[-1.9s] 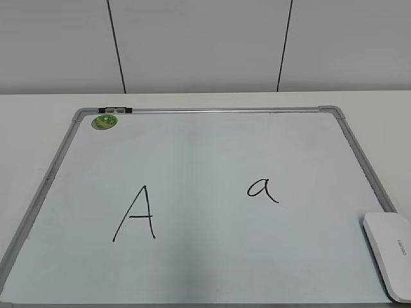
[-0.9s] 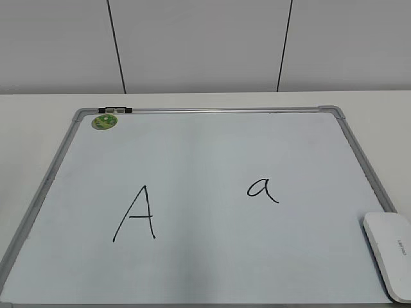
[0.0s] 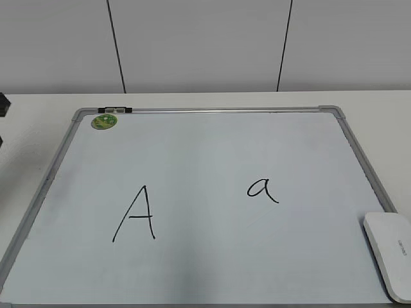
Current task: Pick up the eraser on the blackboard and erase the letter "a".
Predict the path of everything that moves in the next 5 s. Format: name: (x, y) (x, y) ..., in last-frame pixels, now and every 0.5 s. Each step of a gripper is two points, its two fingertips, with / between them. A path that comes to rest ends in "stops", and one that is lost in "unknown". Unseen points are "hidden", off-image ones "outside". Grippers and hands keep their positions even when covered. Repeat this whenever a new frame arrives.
robot's left gripper: (5, 126)/(24, 126) (36, 144)/(53, 144) (38, 168)/(54, 168) (49, 171)/(64, 171) (55, 174)/(64, 174) (59, 174)/(61, 174) (60, 174)/(62, 174) stops
robot's right gripper: outside outside outside outside outside outside outside outside (395, 244)/outside (387, 246)/outside (379, 249)/outside

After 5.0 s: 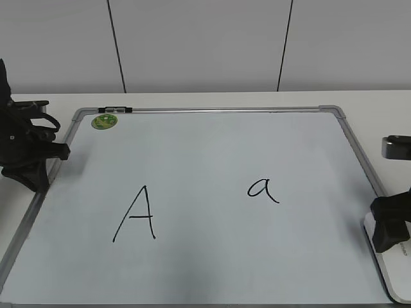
white eraser: (394, 257) (394, 257) (394, 257) (394, 257) (393, 257) (392, 257) (380, 235) (341, 192) (297, 184) (273, 192) (249, 200)
robot's right gripper: (380, 248)/outside (373, 241)/outside (372, 250)/outside (373, 251)/outside (376, 255)/outside (376, 255)/outside (363, 228)/(400, 230) (315, 189)/(347, 185) (275, 180)/(303, 177) (256, 189)/(283, 182) (225, 203)/(252, 194)

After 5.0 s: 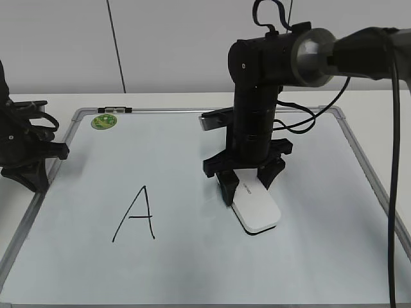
white eraser: (249, 200) (254, 196) (279, 175) (329, 141) (380, 153) (375, 172) (372, 176) (371, 180) (369, 181) stops
robot's left gripper: (63, 175)/(65, 175) (63, 175)/(65, 175) (63, 175)/(65, 175) (63, 175)/(65, 175) (63, 175)/(65, 175) (63, 175)/(65, 175) (63, 175)/(65, 175) (63, 175)/(65, 175) (63, 175)/(65, 175) (63, 175)/(65, 175) (29, 149)/(70, 149)
robot's right gripper: (225, 203)/(252, 194) (233, 197)/(261, 190) (251, 185)/(279, 181) (304, 132)/(335, 129) (358, 147)/(392, 147) (353, 171)/(385, 172) (353, 171)/(384, 172) (351, 178)/(382, 179) (344, 181)/(381, 183) (343, 149)/(381, 151) (354, 116)/(395, 118)

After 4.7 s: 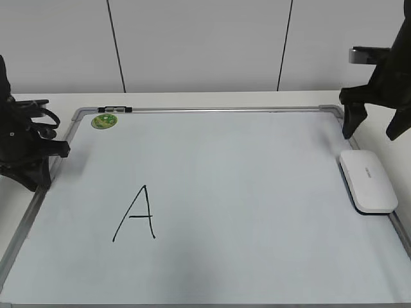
robot's left gripper: (57, 172)/(68, 172) (22, 142)/(63, 142) outside/(28, 102) outside outside outside stops
robot's right gripper: (347, 135)/(387, 136) (356, 111)/(398, 113) (373, 111)/(410, 116) (371, 122)/(410, 124) outside outside outside stops

